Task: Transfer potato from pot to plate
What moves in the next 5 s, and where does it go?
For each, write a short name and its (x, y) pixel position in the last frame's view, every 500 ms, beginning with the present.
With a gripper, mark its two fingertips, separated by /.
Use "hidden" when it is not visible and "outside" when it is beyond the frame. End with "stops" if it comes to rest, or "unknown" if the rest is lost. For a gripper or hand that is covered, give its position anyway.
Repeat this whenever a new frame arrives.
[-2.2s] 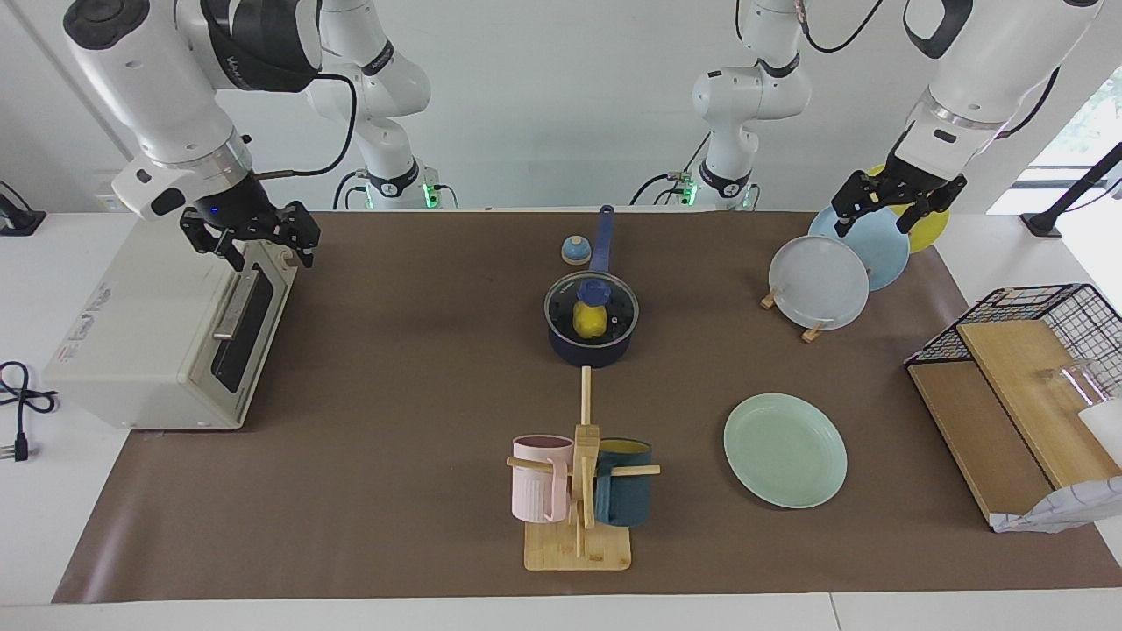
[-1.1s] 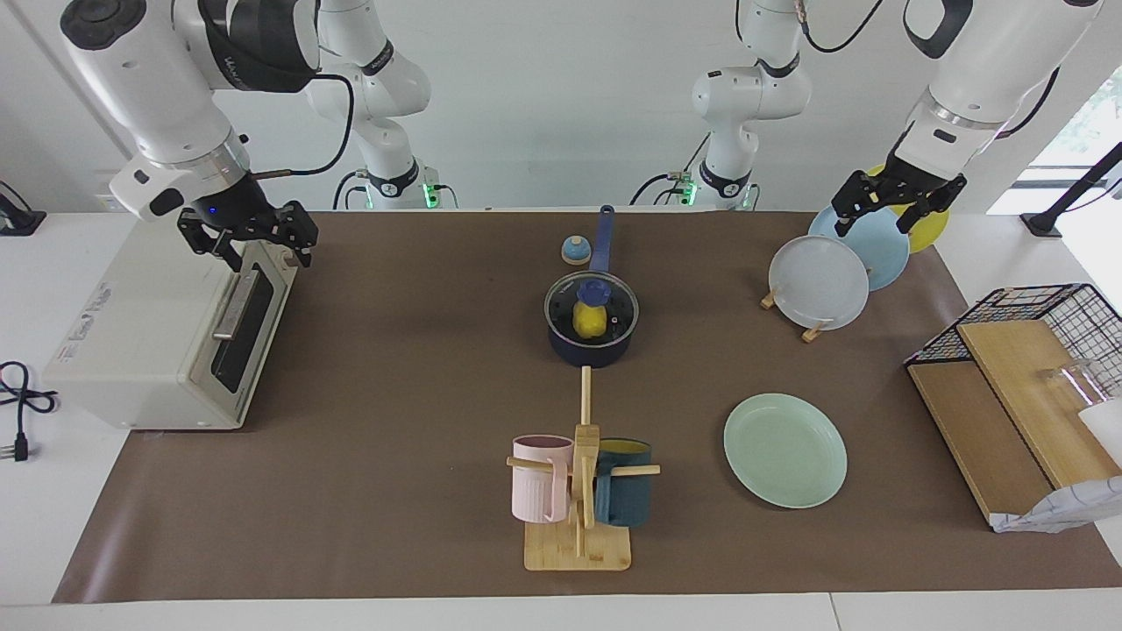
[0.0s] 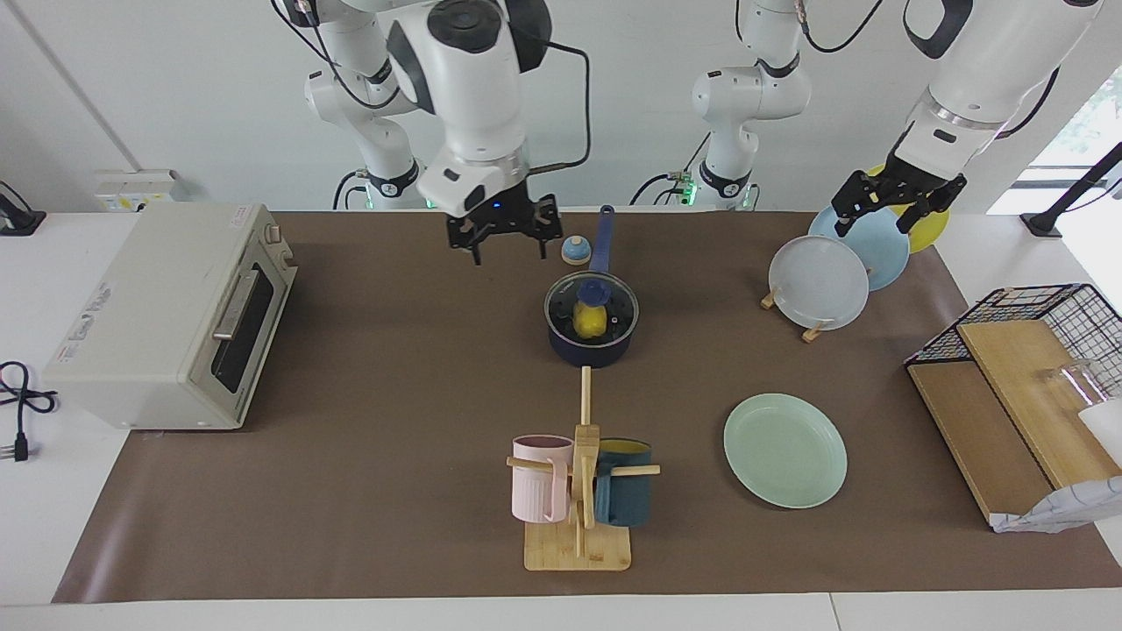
glass lid with blue knob: (591, 308) (591, 308) (591, 308) (591, 308) (591, 308) (591, 307) (532, 324) (437, 345) (389, 355) stops
robot's left gripper: (843, 231)/(901, 227) (843, 231)/(901, 227) (843, 231)/(901, 227) (843, 231)/(901, 227) (843, 231)/(901, 227) (843, 231)/(901, 227) (843, 231)/(901, 227) (842, 231)/(900, 227) (802, 236)/(861, 236) (667, 244)/(722, 248) (588, 278)/(637, 278)
robot's right gripper: (472, 263)/(532, 257) (571, 273)/(622, 268) (568, 291)/(616, 285) (567, 297)/(614, 291) (571, 299)/(612, 293) (576, 299)/(609, 294) (526, 315)/(561, 310) (406, 330)/(443, 324) (367, 347)/(401, 339) (372, 343)/(404, 336) (360, 340)/(409, 329)

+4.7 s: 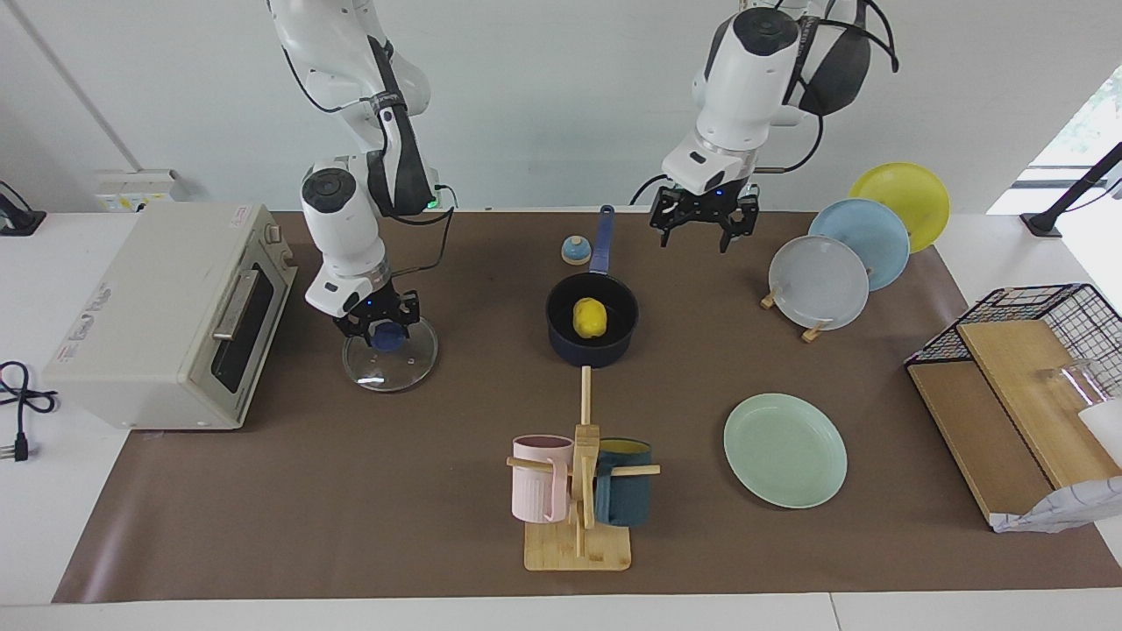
yellow potato: (589, 317) (589, 317) (589, 317) (589, 317) (586, 318) (589, 318) (620, 307) (685, 308) (788, 382) (797, 436) (790, 443)
robot's left gripper: (637, 247)/(689, 250) (580, 294)/(628, 294) (563, 304)/(610, 306) (559, 309)/(603, 310) (560, 314)/(601, 316) (571, 317)/(600, 318) (603, 300)/(634, 298) (717, 309)/(751, 307) (782, 406)/(814, 404) (780, 436)/(813, 435) (774, 433)/(821, 433)
robot's right gripper: (372, 344)/(405, 337) (351, 330)/(403, 319) (293, 267)/(356, 259) (272, 252)/(335, 249) (264, 253)/(326, 251) (247, 256)/(309, 256) stops

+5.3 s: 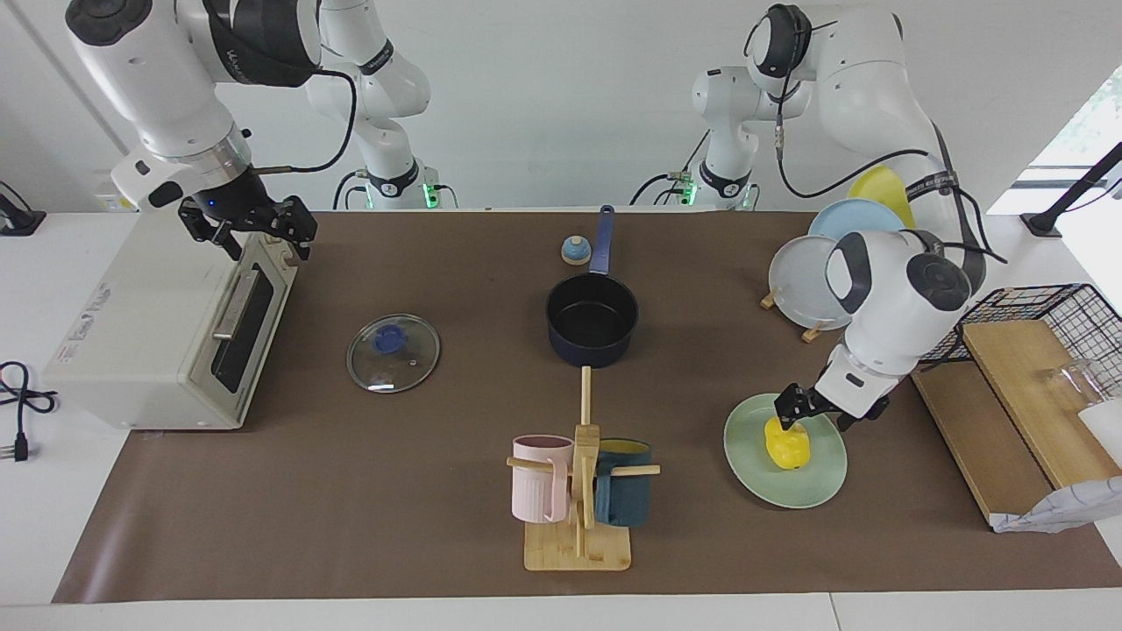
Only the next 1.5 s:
robot's left gripper: (804, 404)/(858, 403) (851, 277)/(910, 273) (826, 229)/(881, 225) (834, 218)/(892, 215)

